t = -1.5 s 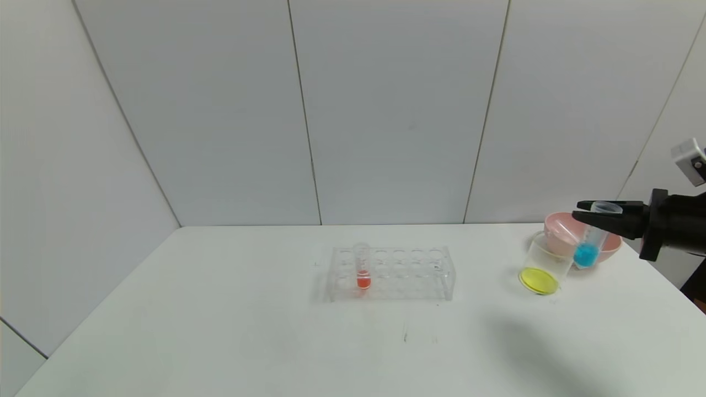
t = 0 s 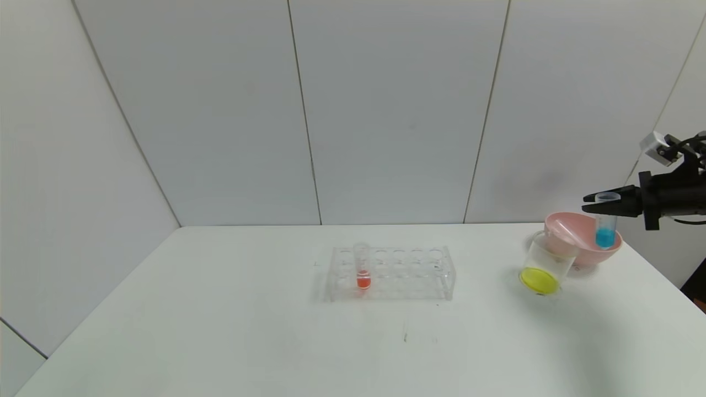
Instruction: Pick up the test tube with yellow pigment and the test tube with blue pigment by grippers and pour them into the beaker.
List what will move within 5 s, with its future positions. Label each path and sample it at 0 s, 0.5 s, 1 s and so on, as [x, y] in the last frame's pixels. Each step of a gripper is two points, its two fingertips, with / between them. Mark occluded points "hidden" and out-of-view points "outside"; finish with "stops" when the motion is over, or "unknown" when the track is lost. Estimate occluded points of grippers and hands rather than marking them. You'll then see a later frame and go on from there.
robot's right gripper: [587, 208]/[588, 200] [585, 208]/[586, 199] [581, 212]/[583, 203] [585, 218]/[587, 207] [581, 226]/[582, 215] [579, 233]/[579, 221] [580, 236]/[580, 224] [586, 238]/[585, 226] [582, 240]/[581, 227] [576, 238]/[575, 225] [578, 234]/[576, 221]

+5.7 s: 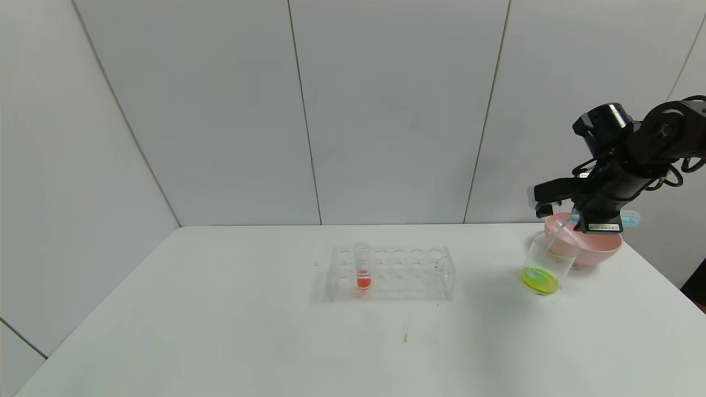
test tube with blue pigment: [607, 218] [609, 215] [616, 207] [597, 202] [561, 201] [524, 200] [530, 204] [558, 203] [582, 202] [583, 205] [575, 217]
robot's right gripper: [578, 229]/[575, 216] [580, 228]/[578, 214] [587, 221]/[583, 208] [590, 218]/[585, 204] [541, 217]/[545, 206] [505, 180]/[515, 177] [512, 180]/[524, 177] [545, 187]/[558, 184] [576, 178]/[590, 178] [579, 181]/[593, 182] [570, 191]/[588, 193]

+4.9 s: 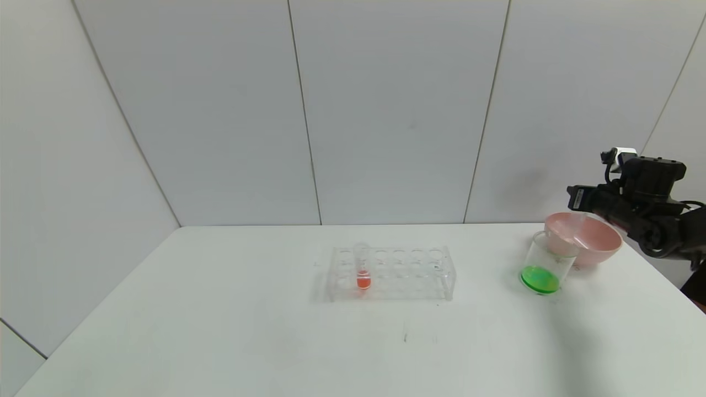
test tube with blue pigment: [576, 214] [573, 234] stops
robot's right gripper: [572, 190]/[586, 191] [561, 193]/[593, 196] [526, 187]/[564, 189] [499, 177]/[541, 178] [523, 179]/[573, 178] [644, 172]/outside outside stops

